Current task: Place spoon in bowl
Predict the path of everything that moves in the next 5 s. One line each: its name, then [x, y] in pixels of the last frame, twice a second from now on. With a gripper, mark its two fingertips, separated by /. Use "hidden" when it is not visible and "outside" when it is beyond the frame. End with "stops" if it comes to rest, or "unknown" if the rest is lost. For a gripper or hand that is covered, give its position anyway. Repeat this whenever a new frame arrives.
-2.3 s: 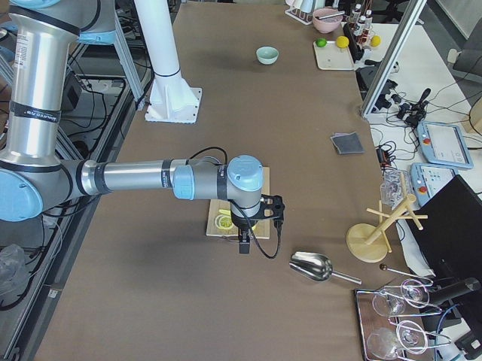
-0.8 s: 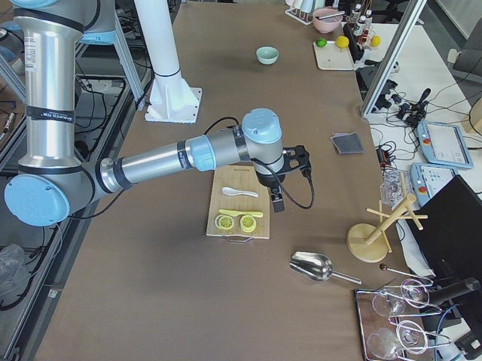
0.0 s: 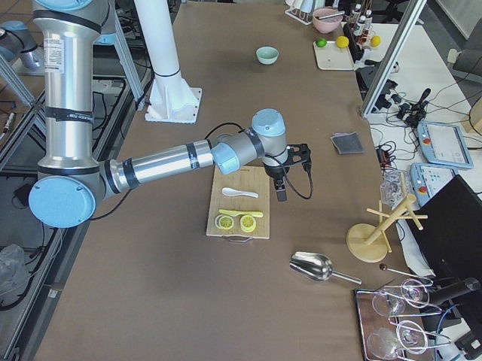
light green bowl: [267, 55] [267, 55] [267, 55] [267, 55] [267, 55] [267, 55] [269, 59] [270, 64] [272, 69] [268, 84] [264, 98]
left gripper: [282, 201]/[282, 196] [268, 201]/[267, 196] [258, 199]/[258, 195] [257, 194]/[257, 190] stops
right gripper: outside outside outside outside [274, 28]/[279, 24] [270, 43]/[273, 39] [270, 52]/[273, 48] [272, 58]/[273, 54] [273, 65]/[274, 62] [269, 78]/[270, 75] [265, 91]/[266, 88]

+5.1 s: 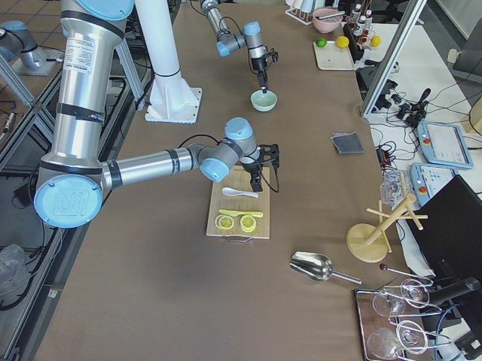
white spoon: [239, 193] [239, 193] [239, 193] [239, 193] [239, 193] [246, 175] [254, 155] [260, 136] [263, 120] [266, 103] [267, 103]
left gripper: [258, 192]/[258, 187] [255, 195]/[255, 190] [252, 198]/[252, 192] [249, 201]/[249, 194] [248, 199]/[248, 193] [254, 180]/[254, 175] [260, 159]/[261, 155] [264, 139]/[265, 136] [264, 122]/[265, 118] [264, 104]/[264, 101] [262, 100]/[262, 96]
right gripper: [264, 93]/[266, 90] [267, 75]/[270, 71] [269, 57]/[274, 52] [272, 39]/[278, 33] stops

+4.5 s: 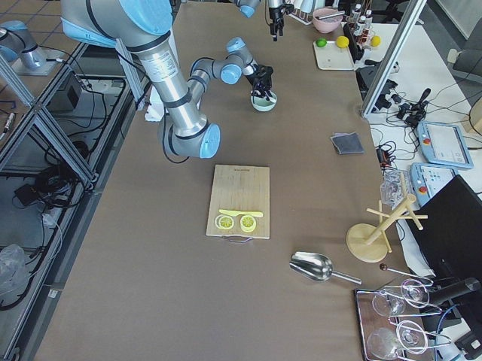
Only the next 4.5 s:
left gripper: [264, 103]/[264, 100] [262, 100]/[262, 96] [262, 115]/[262, 110] [266, 163]/[266, 158] [270, 212]/[269, 206] [261, 255]/[261, 249] [238, 277]/[238, 271] [242, 263]/[242, 257] [246, 249]/[246, 244] [249, 242]/[249, 237]

